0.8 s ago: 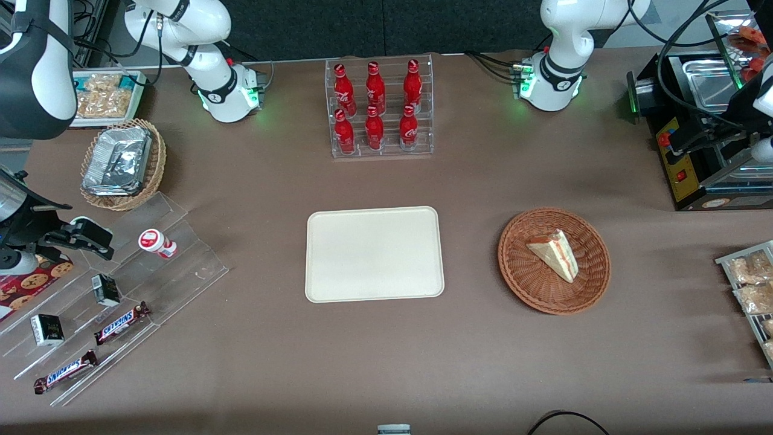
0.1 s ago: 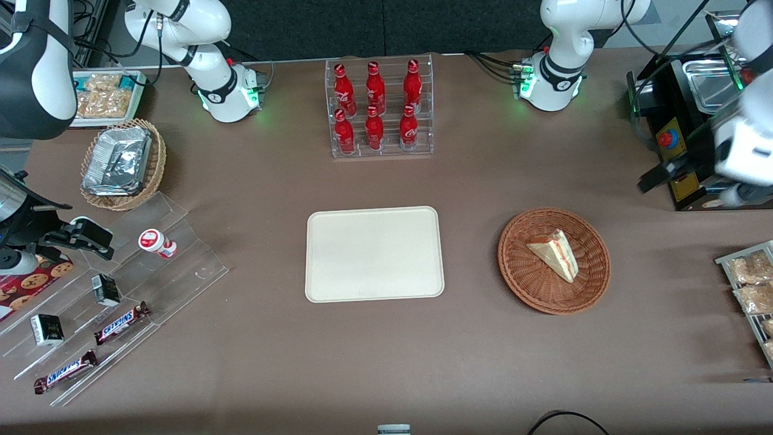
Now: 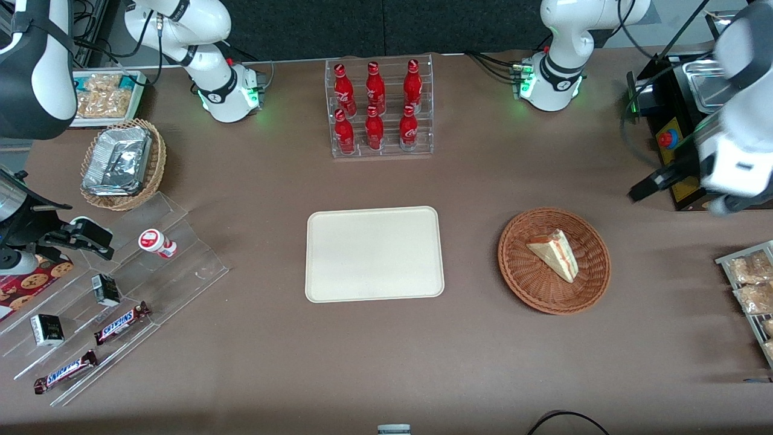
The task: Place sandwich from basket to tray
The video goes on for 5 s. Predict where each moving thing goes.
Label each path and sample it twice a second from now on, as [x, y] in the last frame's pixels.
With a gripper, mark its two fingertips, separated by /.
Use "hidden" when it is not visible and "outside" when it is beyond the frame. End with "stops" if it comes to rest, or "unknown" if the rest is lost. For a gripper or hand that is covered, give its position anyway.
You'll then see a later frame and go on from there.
triangular sandwich: [556, 254] [556, 254] [556, 254] [557, 256] [553, 264] [469, 269] [395, 263] [377, 252] stops
gripper: [633, 197]/[669, 178] [573, 241]/[595, 215] [554, 256]/[571, 230] [550, 256]/[560, 240] [552, 259]/[557, 251] [461, 261]/[467, 257] [389, 254]/[395, 253] [375, 245]/[382, 243] [370, 256]/[399, 250] [475, 262]/[514, 253] [580, 223]/[618, 221]

